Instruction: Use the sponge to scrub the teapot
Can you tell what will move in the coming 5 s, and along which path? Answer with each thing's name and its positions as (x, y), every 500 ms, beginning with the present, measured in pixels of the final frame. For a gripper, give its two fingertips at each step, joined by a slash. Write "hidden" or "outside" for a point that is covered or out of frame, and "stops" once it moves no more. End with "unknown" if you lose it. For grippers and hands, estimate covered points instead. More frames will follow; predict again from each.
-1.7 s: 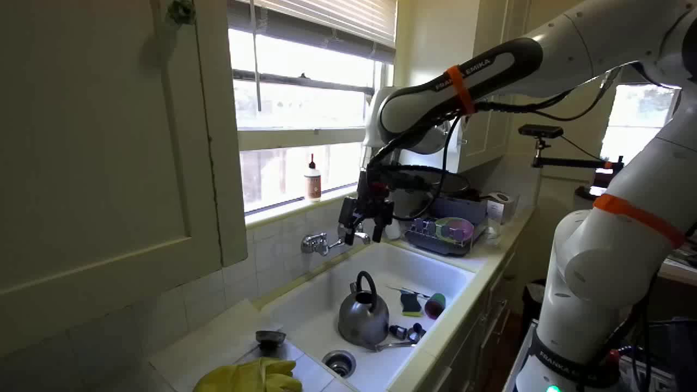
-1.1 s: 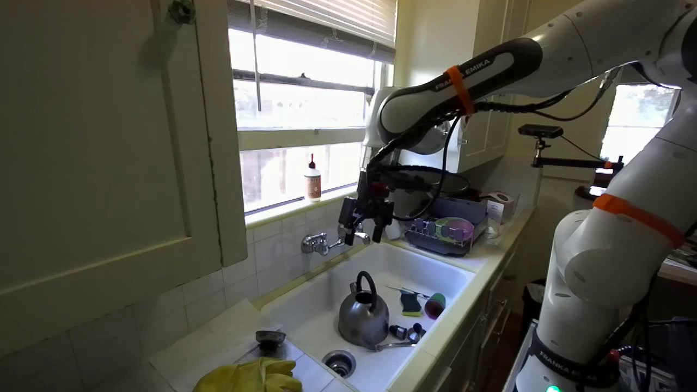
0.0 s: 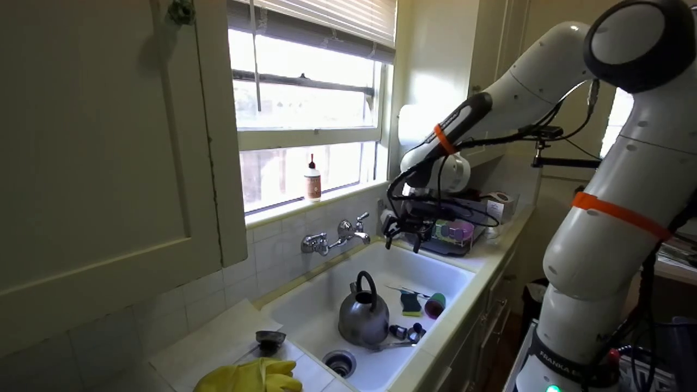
gripper: (414, 252)/(389, 249) (418, 254)/(394, 249) (424, 257)/(400, 253) (422, 256)/(399, 251) (424, 257)/(401, 253) (422, 269)/(401, 270) (420, 276)/(400, 278) (420, 277)/(401, 280) (421, 288)/(402, 293) (419, 294)/(400, 299) (416, 299)/(401, 303)

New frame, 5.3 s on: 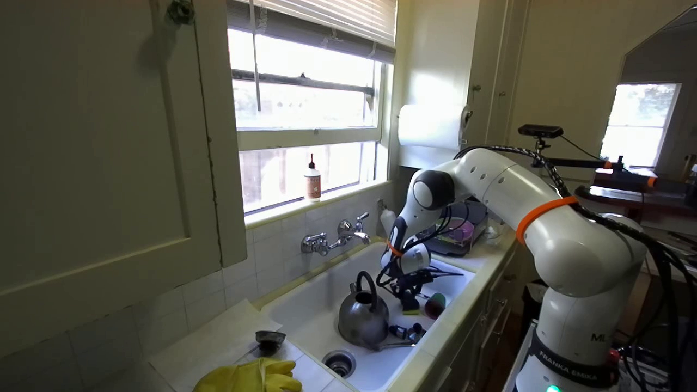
green and yellow sponge: (409, 303) (406, 296) (394, 293) (383, 294) (377, 290) (377, 289) (383, 294) (386, 296) stops
gripper: (413, 300)/(403, 303) (407, 292)/(403, 292) (395, 292)/(391, 292) (386, 293)/(382, 292) (379, 287)/(375, 286) (379, 287)/(376, 286) (388, 294)/(385, 292) (390, 296)/(386, 295) (389, 293)/(385, 292) (388, 299)/(385, 298) (389, 299)/(385, 298)

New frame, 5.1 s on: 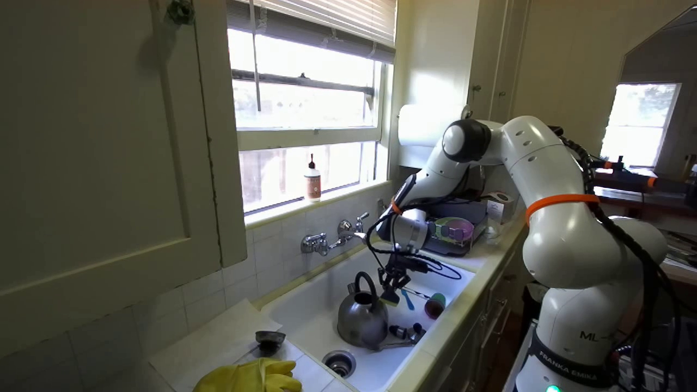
green and yellow sponge: (390, 297) (390, 295) (386, 296) (378, 294) (371, 293) (374, 294) (383, 296) (388, 298) (387, 299) (384, 301) (391, 304)
gripper: (390, 296)/(386, 296) (392, 295)/(388, 294) (387, 296)/(383, 295) (381, 294)/(377, 292) (372, 292)/(369, 290) (376, 293)/(373, 292) (384, 295)/(380, 295) (388, 298)/(385, 298) (385, 298)/(381, 298) (378, 297)/(374, 297) (388, 302)/(384, 301)

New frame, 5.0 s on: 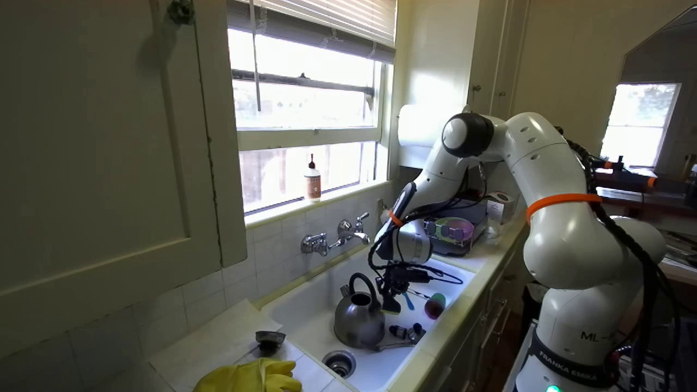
green and yellow sponge: (391, 304) (399, 308) (394, 303) (388, 297) (386, 291) (383, 286) (381, 281) (375, 277) (369, 275) (368, 275) (374, 276)
gripper: (388, 302)/(384, 301) (398, 306)/(394, 306) (390, 297)/(386, 297) (385, 295)/(381, 294) (387, 286)/(383, 285) (381, 283)/(377, 283) (378, 281)/(374, 281) (373, 276)/(369, 274) stops

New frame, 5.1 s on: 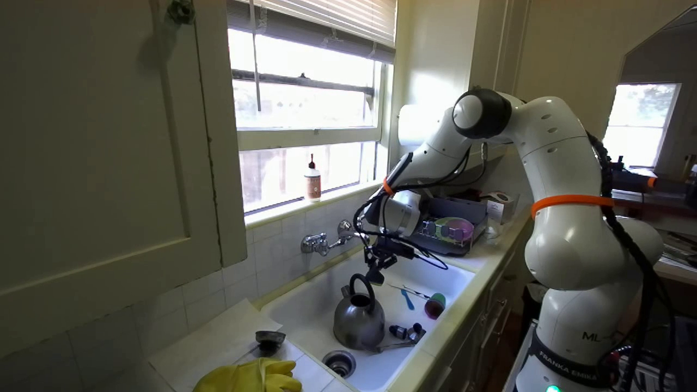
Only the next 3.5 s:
green and yellow sponge: (375, 277) (382, 280) (389, 284) (394, 291) (395, 307) stops
gripper: (374, 274)/(370, 273) (377, 276)/(373, 275) (385, 287)/(382, 286) (394, 283)/(382, 284) (400, 273)/(383, 278) (397, 263)/(383, 270) (389, 259)/(377, 266) (383, 260)/(370, 268)

